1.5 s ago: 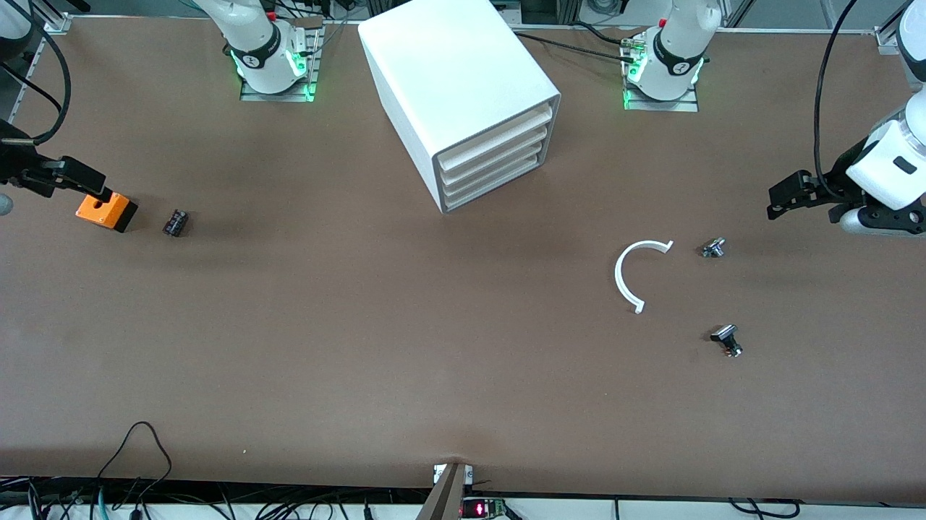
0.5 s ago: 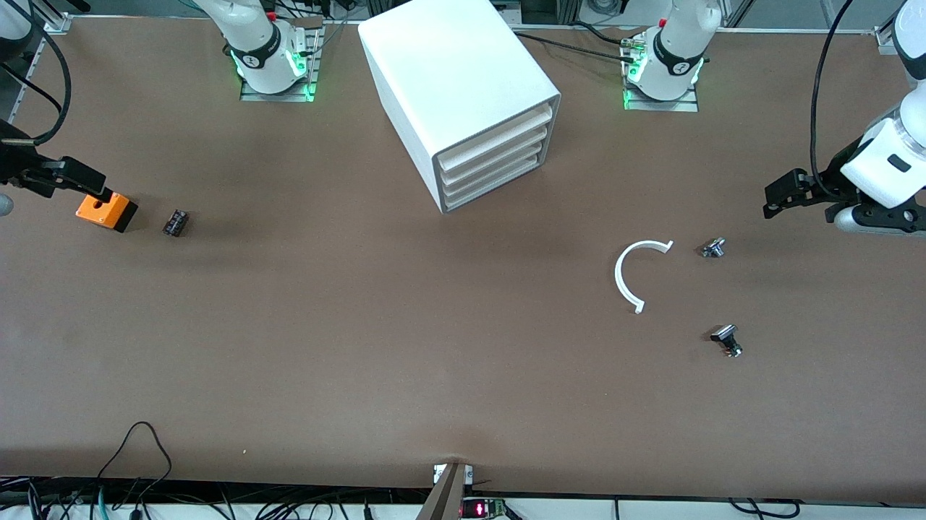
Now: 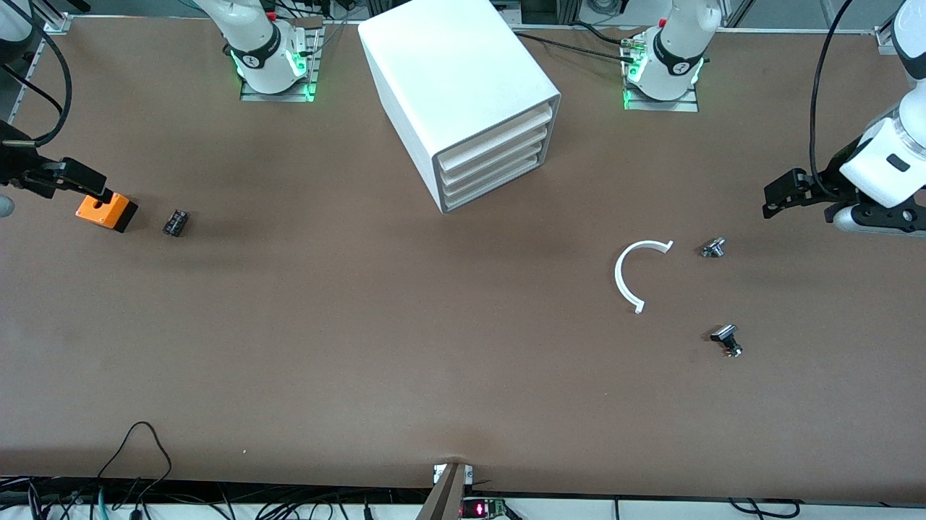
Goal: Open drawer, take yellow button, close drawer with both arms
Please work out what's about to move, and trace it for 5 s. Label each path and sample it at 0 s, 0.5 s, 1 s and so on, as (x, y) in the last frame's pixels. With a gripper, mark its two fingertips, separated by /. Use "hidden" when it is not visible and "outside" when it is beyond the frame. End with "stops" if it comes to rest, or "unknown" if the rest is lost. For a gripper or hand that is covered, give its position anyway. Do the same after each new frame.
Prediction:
white drawer: (472, 84) (472, 84) (472, 84) (472, 84) (472, 84) (472, 84) (472, 84) (472, 84) (476, 94) (495, 134) (511, 162)
yellow button with black body: hidden hidden hidden hidden hidden hidden hidden hidden hidden (489, 148) (509, 177)
robot's left gripper: (766, 213)/(823, 218) (760, 216)/(817, 220) (720, 231)/(770, 237) (620, 203)/(656, 211) (541, 161)/(572, 170) (527, 139)/(550, 153) (515, 126)/(536, 140) (511, 117)/(527, 128) (514, 118)/(519, 121) (536, 158)/(540, 161) (551, 180)/(554, 182)
robot's right gripper: (54, 193)/(108, 198) (56, 194)/(109, 200) (55, 194)/(108, 200) (62, 198)/(114, 203) (58, 198)/(110, 203) (57, 198)/(110, 203) (58, 200)/(111, 205) (77, 219)/(127, 224) (96, 237)/(144, 241) (123, 250)/(171, 251) (151, 266)/(198, 264)

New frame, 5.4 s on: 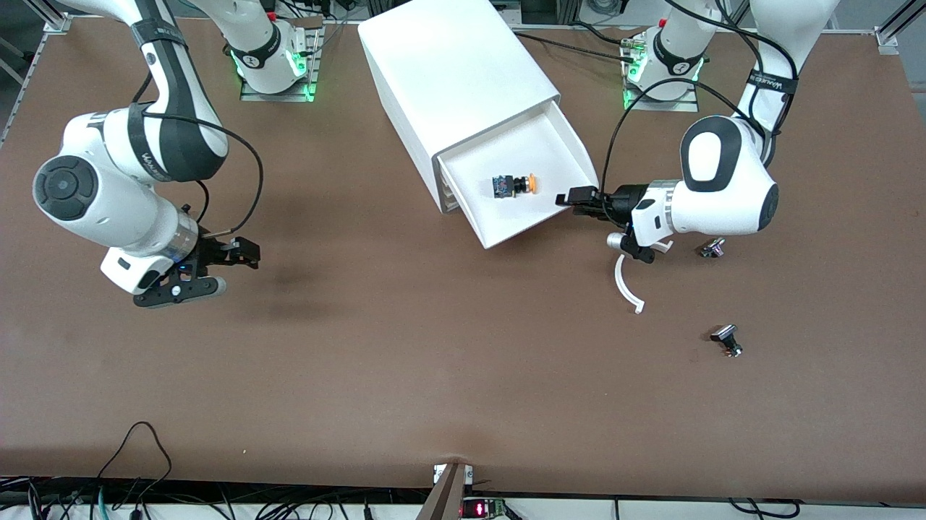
yellow button with black body: (514, 185) (514, 185) (514, 185) (514, 185) (514, 185) (514, 185) (515, 183) (517, 182) (515, 180) (504, 179) (476, 197)
robot's left gripper: (557, 201)/(571, 209) (577, 224)/(605, 240) (673, 255)/(712, 275) (748, 230)/(800, 253) (768, 228)/(827, 243) (763, 220)/(824, 226) (770, 214)/(830, 216) (776, 203)/(834, 202) (772, 202)/(830, 202) stops
robot's right gripper: (205, 273)/(252, 265) (240, 281)/(284, 260) (309, 290)/(339, 249) (419, 246)/(427, 203) (459, 223)/(463, 180) (480, 206)/(481, 165) (501, 194)/(499, 153) (503, 200)/(501, 162) (507, 192)/(506, 175) (495, 193)/(494, 175) (463, 210)/(465, 191)

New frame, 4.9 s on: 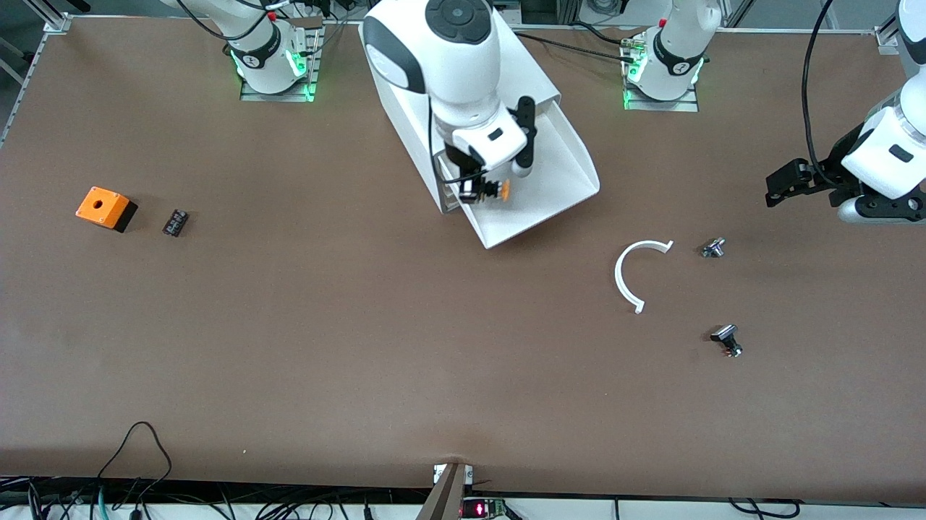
white drawer: (517, 170) (517, 170) (517, 170) (517, 170) (517, 170) (517, 170) (517, 170) (507, 153) (496, 133) (488, 116) (480, 100)
yellow button with black body: (486, 189) (421, 240) (349, 276) (281, 304) (239, 300) (225, 280) (217, 271) stops
robot's left gripper: (769, 202)/(828, 202) (754, 208)/(816, 210) (732, 217)/(789, 217) (663, 249)/(711, 242) (598, 282)/(640, 273) (578, 276)/(618, 268) (545, 240)/(586, 235) (527, 216)/(566, 208) (510, 186)/(550, 180) (507, 173)/(546, 167) (500, 159)/(539, 154)
robot's right gripper: (471, 202)/(473, 184) (404, 246)/(412, 228) (333, 277)/(345, 260) (261, 301)/(278, 288) (221, 292)/(238, 283) (210, 270)/(226, 262) (205, 260)/(221, 254) (178, 273)/(216, 260) (159, 290)/(203, 277) (173, 280)/(215, 275) (132, 262)/(176, 261)

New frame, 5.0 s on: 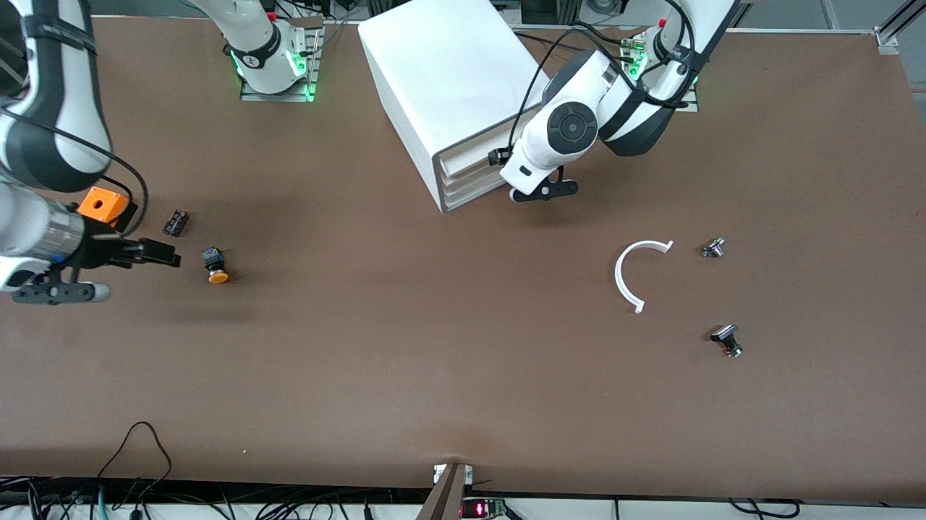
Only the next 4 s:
robot's left gripper: (500, 159)/(539, 154) (502, 150)/(542, 145) (517, 186)/(556, 178) (580, 243)/(618, 232) (679, 223)/(726, 214) (742, 204)/(797, 191) (753, 201)/(809, 193) stops
robot's right gripper: (132, 262)/(176, 261) (65, 216)/(115, 217) (47, 187)/(100, 193) (21, 164)/(80, 172) (0, 181)/(62, 190) (16, 187)/(76, 195) (29, 167)/(87, 175) stops

